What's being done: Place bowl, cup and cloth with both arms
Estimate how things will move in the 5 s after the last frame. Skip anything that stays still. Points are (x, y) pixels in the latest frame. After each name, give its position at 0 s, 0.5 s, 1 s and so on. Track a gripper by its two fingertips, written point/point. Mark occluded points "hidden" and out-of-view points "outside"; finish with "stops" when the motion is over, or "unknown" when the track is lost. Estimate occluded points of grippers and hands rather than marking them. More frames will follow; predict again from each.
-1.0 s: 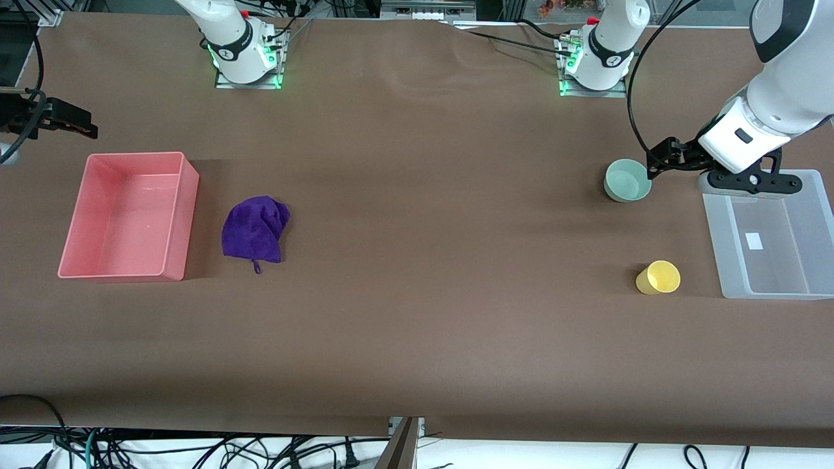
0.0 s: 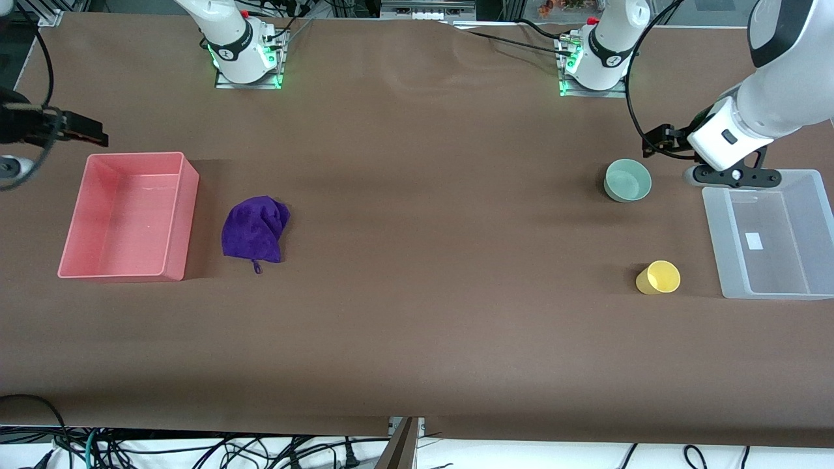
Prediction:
green bowl: (627, 180) (627, 180) (627, 180) (631, 180) (648, 183) (664, 185) (741, 192) (769, 224) (764, 233) stops
purple cloth: (255, 231) (255, 231) (255, 231) (255, 231) (255, 232) (255, 233) (247, 232) (165, 210) (120, 191) (152, 199) (154, 201)
robot's left gripper: (647, 152)/(694, 156) (639, 169)/(680, 177) (641, 194)/(673, 213) (629, 184)/(656, 204) (630, 193)/(638, 199) (660, 204)/(661, 204) (768, 210)/(769, 211) (783, 239)/(784, 240) (786, 243)/(803, 254) (766, 239)/(807, 262) (678, 279)/(714, 294)
robot's right gripper: (52, 143)/(105, 142) (112, 183)/(158, 178) (184, 228)/(223, 222) (233, 216)/(268, 211) (244, 203)/(274, 200) (257, 205)/(261, 205) (241, 207)/(243, 207) (145, 185)/(147, 184) (106, 172)/(109, 171) (89, 182)/(114, 180) (65, 150)/(112, 140)

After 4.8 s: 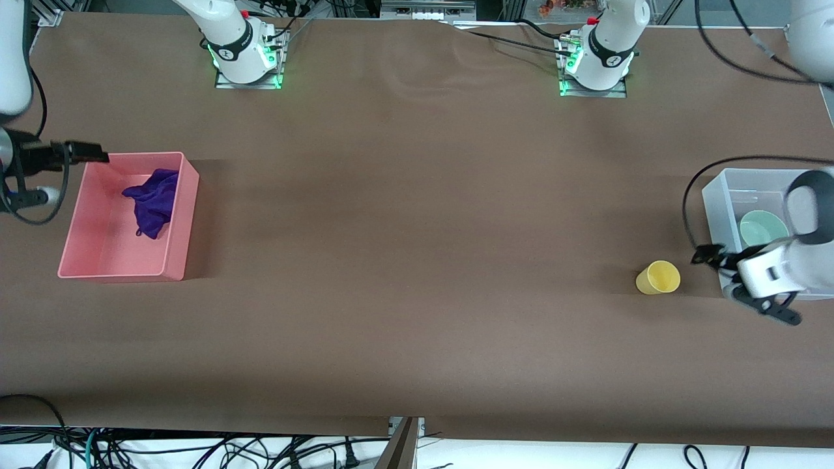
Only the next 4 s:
yellow cup: (658, 278) (658, 278) (701, 250) (751, 224) (778, 221) (765, 230) (764, 232) hidden (764, 232)
robot's left gripper: (696, 259)/(733, 277) (664, 279)/(685, 289) (678, 273)/(679, 273) (789, 224)/(790, 225) (797, 228)/(798, 228) (782, 231)/(797, 241) (782, 212)/(822, 237) (702, 213)/(747, 228) (685, 192)/(735, 205)
robot's right gripper: (63, 166)/(106, 158) (76, 142)/(127, 136) (35, 144)/(92, 140) (27, 145)/(84, 142) stops

